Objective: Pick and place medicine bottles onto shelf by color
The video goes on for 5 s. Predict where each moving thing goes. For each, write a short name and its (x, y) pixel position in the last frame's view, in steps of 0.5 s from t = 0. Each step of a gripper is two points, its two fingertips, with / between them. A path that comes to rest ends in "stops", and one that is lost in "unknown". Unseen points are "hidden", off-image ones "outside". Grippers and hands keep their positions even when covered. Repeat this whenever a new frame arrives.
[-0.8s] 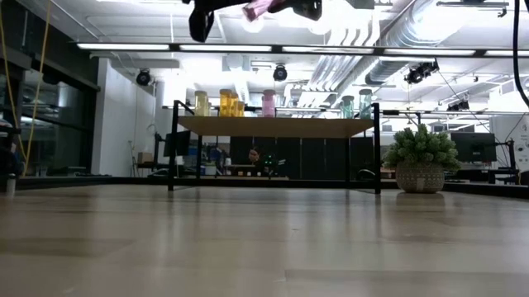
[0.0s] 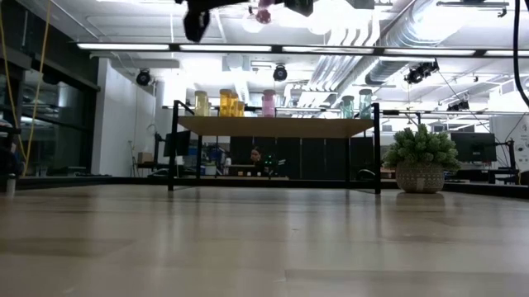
pink medicine bottle: (264, 10) (284, 70) (285, 85) (272, 101) (268, 105) (265, 107) stops
robot's right gripper: outside/(261, 6) (276, 62)/(281, 67) (282, 75)/(287, 77) (264, 103)/(270, 104) (265, 104)/(270, 106) (263, 110)/(269, 112) (261, 109)/(271, 112) (256, 96)/(268, 100) (253, 52)/(260, 63) outside outside

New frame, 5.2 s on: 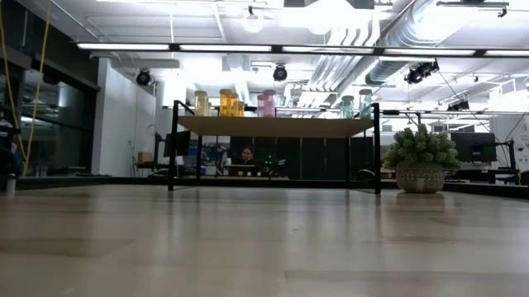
robot's left gripper: outside outside outside (131, 49)/(131, 49) (135, 67)/(135, 67) (135, 67)/(135, 66) (135, 65)/(135, 65) (134, 65)/(134, 65) (134, 64)/(134, 64) (128, 60)/(128, 59) (128, 59)/(128, 58)
robot's right gripper: outside outside outside outside outside outside outside (427, 52)/(427, 52) (421, 69)/(421, 69) stops

